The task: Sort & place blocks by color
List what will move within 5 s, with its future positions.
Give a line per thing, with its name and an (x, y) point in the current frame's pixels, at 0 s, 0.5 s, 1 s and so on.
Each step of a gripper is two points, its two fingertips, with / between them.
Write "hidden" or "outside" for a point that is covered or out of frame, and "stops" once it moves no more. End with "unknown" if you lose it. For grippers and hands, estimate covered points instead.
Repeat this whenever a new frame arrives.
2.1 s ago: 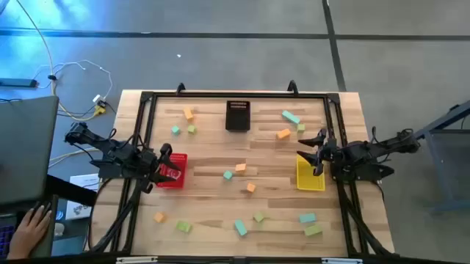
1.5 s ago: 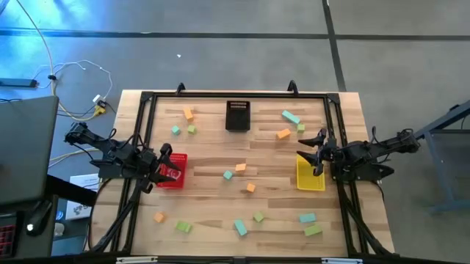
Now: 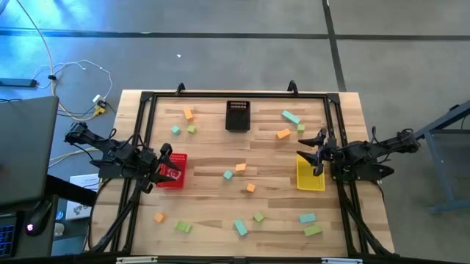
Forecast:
robot's left gripper: (180, 172)/(176, 180) (180, 172)/(176, 180) (180, 172)/(176, 180) (180, 172)/(176, 180) (180, 172)/(176, 180) (182, 168)/(178, 175) (182, 166)/(179, 173) (183, 160)/(181, 168) stops
robot's right gripper: (296, 151)/(297, 142) (296, 151)/(297, 142) (296, 151)/(297, 142) (296, 151)/(297, 142) (296, 151)/(298, 141) (301, 147)/(301, 138) (305, 142)/(305, 133) (290, 143)/(292, 134) (266, 158)/(269, 149) (268, 145)/(273, 136) (275, 140)/(275, 131)

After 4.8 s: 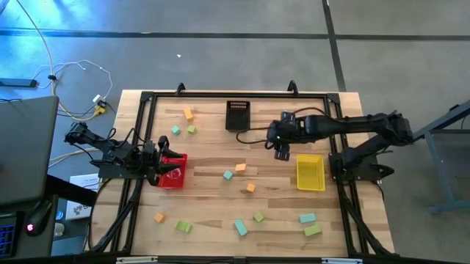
robot's left gripper: (183, 158)/(181, 166) (183, 158)/(181, 166) (183, 158)/(181, 166) (183, 158)/(181, 166) (183, 158)/(181, 166) (183, 158)/(181, 166) (183, 157)/(181, 165) (183, 152)/(182, 160) (181, 145)/(181, 153) (180, 136)/(182, 143) (177, 130)/(180, 137)
robot's right gripper: (274, 142)/(275, 132) (281, 140)/(279, 131) (284, 140)/(282, 131) (282, 139)/(281, 130) (282, 140)/(281, 132) (281, 141)/(282, 137) (264, 141)/(265, 137) (235, 125)/(236, 121) (233, 114)/(236, 110) (234, 115)/(237, 110) (233, 113)/(238, 107)

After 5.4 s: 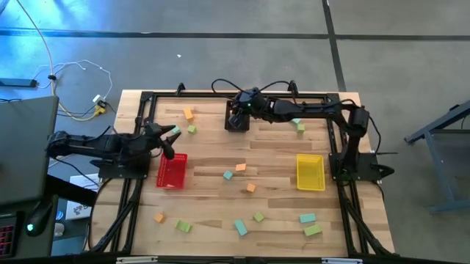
robot's left gripper: (176, 127)/(181, 133) (174, 124)/(180, 128) (171, 125)/(177, 130) (169, 127)/(176, 134) (172, 127)/(180, 133) (175, 131)/(179, 135) (175, 132)/(178, 135) (179, 141)/(181, 144) (168, 158)/(170, 162) (168, 168)/(170, 173) (168, 165)/(171, 172)
robot's right gripper: (230, 108)/(236, 102) (229, 114)/(234, 107) (229, 117)/(234, 110) (231, 119)/(236, 112) (231, 119)/(236, 112) (235, 135)/(239, 127) (237, 159)/(240, 150) (243, 178)/(246, 170) (246, 196)/(251, 188) (252, 201)/(258, 194) (255, 209)/(262, 202)

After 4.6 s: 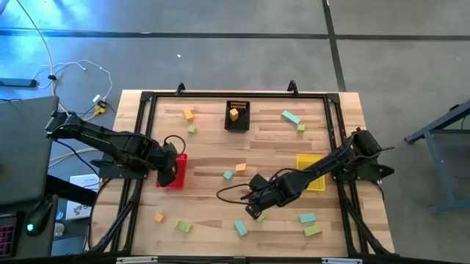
robot's left gripper: (168, 166)/(171, 172) (168, 165)/(172, 172) (168, 165)/(172, 172) (168, 165)/(172, 172) (169, 165)/(172, 172) (169, 163)/(173, 170) (170, 161)/(174, 168) (178, 163)/(181, 170) (195, 164)/(196, 172) (202, 159)/(202, 168) (205, 160)/(205, 169)
robot's right gripper: (252, 202)/(259, 195) (255, 210)/(261, 203) (256, 217)/(262, 210) (255, 219)/(261, 212) (257, 220)/(262, 215) (257, 215)/(261, 211) (269, 189)/(273, 186) (297, 173)/(302, 171) (308, 176)/(313, 175) (308, 178)/(313, 177) (308, 176)/(316, 174)

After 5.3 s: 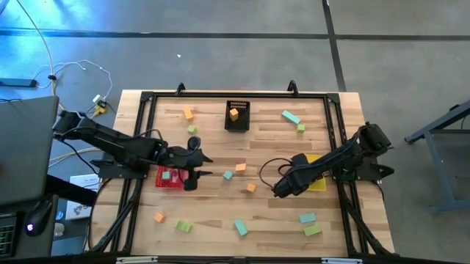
small orange block: (240, 168) (240, 168) (240, 168) (240, 168) (240, 168) (240, 168) hidden hidden hidden (236, 116) (236, 116)
robot's left gripper: (214, 163)/(213, 172) (222, 157)/(221, 167) (229, 150)/(228, 165) (237, 155)/(236, 168) (242, 160)/(241, 172) (243, 160)/(243, 172) (245, 161)/(245, 173) (245, 165)/(245, 169) (245, 133)/(246, 137) (238, 112)/(240, 116) (238, 113)/(241, 117)
robot's right gripper: (306, 174)/(314, 171) (289, 162)/(297, 160) (286, 160)/(293, 158) (284, 161)/(291, 158) (283, 161)/(290, 159) (282, 162)/(289, 159) (281, 162)/(288, 160) stops

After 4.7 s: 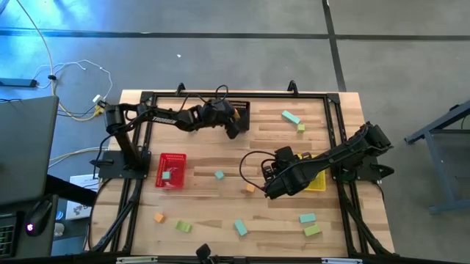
robot's left gripper: (239, 115)/(241, 119) (238, 113)/(242, 118) (239, 115)/(242, 122) (220, 124)/(222, 133) (212, 149)/(212, 159) (206, 165)/(205, 175) stops
robot's right gripper: (278, 161)/(285, 159) (277, 162)/(284, 160) (277, 162)/(284, 160) (277, 157)/(284, 155) (282, 149)/(289, 145) (297, 140)/(303, 136) (307, 129)/(313, 125) (306, 122)/(313, 120) (298, 126)/(307, 125) (295, 124)/(305, 124) (296, 129)/(306, 128)

